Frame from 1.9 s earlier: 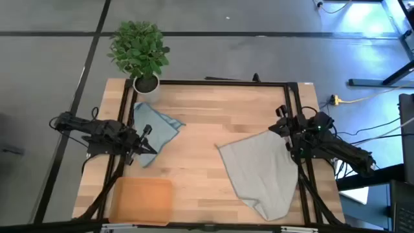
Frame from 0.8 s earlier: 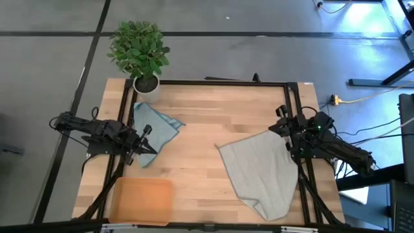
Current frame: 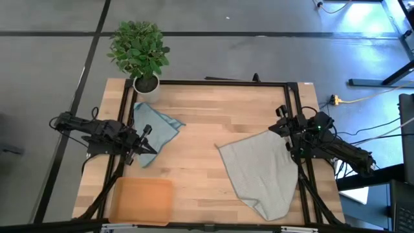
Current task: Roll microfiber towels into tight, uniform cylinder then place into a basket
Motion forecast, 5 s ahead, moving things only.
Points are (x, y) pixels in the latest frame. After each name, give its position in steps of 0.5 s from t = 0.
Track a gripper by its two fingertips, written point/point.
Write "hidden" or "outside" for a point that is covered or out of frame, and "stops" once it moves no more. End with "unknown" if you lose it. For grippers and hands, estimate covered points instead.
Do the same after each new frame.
robot's left gripper: (157, 154)/(157, 154) (157, 154)/(157, 154) (161, 131)/(161, 131) (170, 128)/(170, 128) (190, 127)/(190, 127) (196, 131)/(196, 131) (204, 126)/(204, 127) (211, 135)/(211, 139) (217, 144)/(216, 148) stops
robot's right gripper: (269, 128)/(269, 128) (269, 128)/(269, 128) (269, 128)/(269, 128) (270, 130)/(269, 130) (279, 134)/(278, 133) (290, 134)/(289, 133) (288, 135)/(287, 134) stops

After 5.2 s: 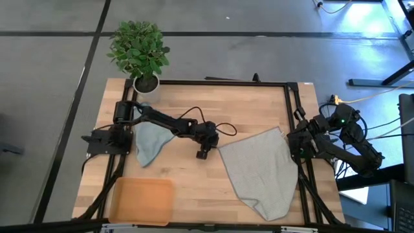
gray microfiber towel: (262, 170) (261, 170) (248, 164) (241, 161) (241, 161) (241, 161) (241, 161) (241, 161) (239, 160) (233, 140) (224, 107)
robot's left gripper: (216, 146)/(216, 149) (213, 147)/(213, 147) (204, 135)/(204, 135) (197, 134)/(197, 134) (197, 135)/(197, 135) (197, 135)/(197, 135) (197, 135)/(197, 135) (197, 135)/(197, 135) (197, 131)/(197, 131) (194, 117)/(194, 117) (195, 82)/(195, 82)
robot's right gripper: (287, 136)/(287, 135) (287, 136)/(287, 135) (278, 118)/(278, 117) (257, 120)/(259, 117) (250, 120)/(253, 118) (252, 118)/(256, 116) (254, 121)/(257, 118) (253, 121)/(255, 118) (252, 119)/(252, 119) (252, 104)/(252, 104) (259, 79)/(259, 79)

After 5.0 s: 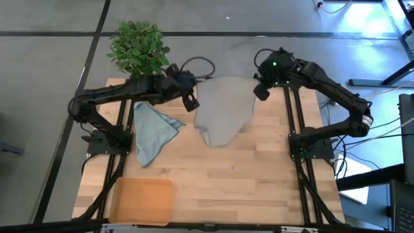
gray microfiber towel: (224, 107) (228, 89) (226, 91) (227, 89) (229, 88) (225, 122) (225, 129) (225, 127) (226, 125) stops
robot's left gripper: (195, 82)/(195, 82) (199, 73)/(199, 73) (192, 63)/(192, 63) (189, 49)/(189, 49) (189, 89)/(189, 89) (188, 126)/(188, 126) (186, 145)/(186, 145) (187, 131)/(187, 131) (189, 121)/(189, 121) (189, 113)/(189, 113) (188, 109)/(188, 109)
robot's right gripper: (259, 79)/(259, 79) (263, 62)/(263, 62) (263, 60)/(263, 60) (266, 47)/(266, 47) (265, 79)/(265, 79) (260, 112)/(260, 112) (259, 132)/(259, 132) (251, 117)/(251, 117) (251, 105)/(251, 105) (250, 99)/(250, 99) (250, 95)/(250, 95)

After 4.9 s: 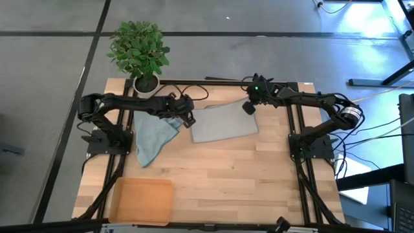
gray microfiber towel: (224, 122) (225, 121) (225, 121) (225, 124) (225, 127) (225, 130) (225, 130) (225, 132) (225, 135) stops
robot's left gripper: (188, 109)/(188, 109) (188, 108)/(189, 108) (193, 110)/(195, 113) (196, 126)/(197, 129) (198, 140)/(199, 143) (207, 137)/(208, 140) (200, 128)/(201, 131) (203, 141)/(204, 144) (208, 136)/(208, 138) (206, 136)/(207, 138) (207, 147)/(207, 150)
robot's right gripper: (250, 96)/(250, 96) (249, 96)/(251, 93) (242, 110)/(244, 105) (246, 130)/(248, 125) (247, 122)/(250, 117) (242, 118)/(245, 113) (249, 129)/(252, 125) (247, 122)/(250, 117) (247, 121)/(250, 116) (252, 125)/(255, 121) (249, 117)/(253, 113)

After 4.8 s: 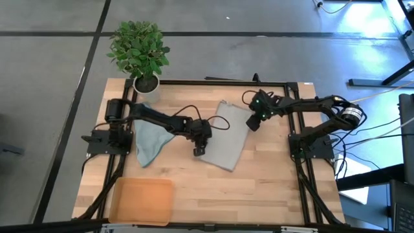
gray microfiber towel: (225, 136) (225, 138) (225, 139) (226, 139) (225, 139) (224, 138) (224, 137) (224, 134) (224, 128) (226, 122) (229, 118)
robot's left gripper: (207, 142)/(207, 145) (207, 146)/(207, 148) (208, 133)/(208, 136) (204, 133)/(204, 136) (197, 132)/(197, 135) (197, 133)/(197, 136) stops
robot's right gripper: (249, 120)/(253, 116) (247, 115)/(251, 110) (249, 146)/(246, 139) (245, 164)/(241, 157) (239, 174)/(235, 168) (235, 173)/(232, 166) (232, 166)/(232, 166) (229, 157)/(229, 157) (227, 136)/(227, 136) (232, 113)/(232, 113) (242, 106)/(242, 106)

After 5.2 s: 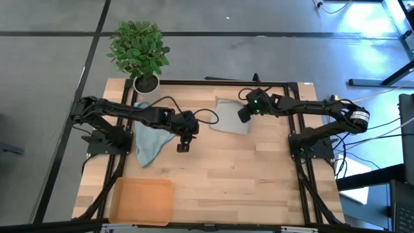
gray microfiber towel: (231, 117) (232, 117) (232, 117) (232, 118) (231, 120) (231, 124) (231, 125) (229, 137) (228, 142) stops
robot's left gripper: (197, 135)/(196, 138) (197, 134)/(197, 137) (209, 128)/(210, 131) (213, 128)/(213, 131) (210, 138)/(210, 141) (213, 130)/(214, 133) (214, 127)/(214, 130) (209, 145)/(209, 148) (211, 147)/(211, 150) (207, 152)/(208, 155) (206, 150)/(207, 152)
robot's right gripper: (245, 106)/(245, 106) (244, 112)/(246, 110) (241, 127)/(244, 123) (243, 132)/(246, 128) (244, 136)/(246, 132) (244, 145)/(244, 140) (242, 134)/(243, 129) (250, 129)/(251, 123) (252, 133)/(252, 127) (250, 138)/(250, 132) (245, 133)/(245, 127)

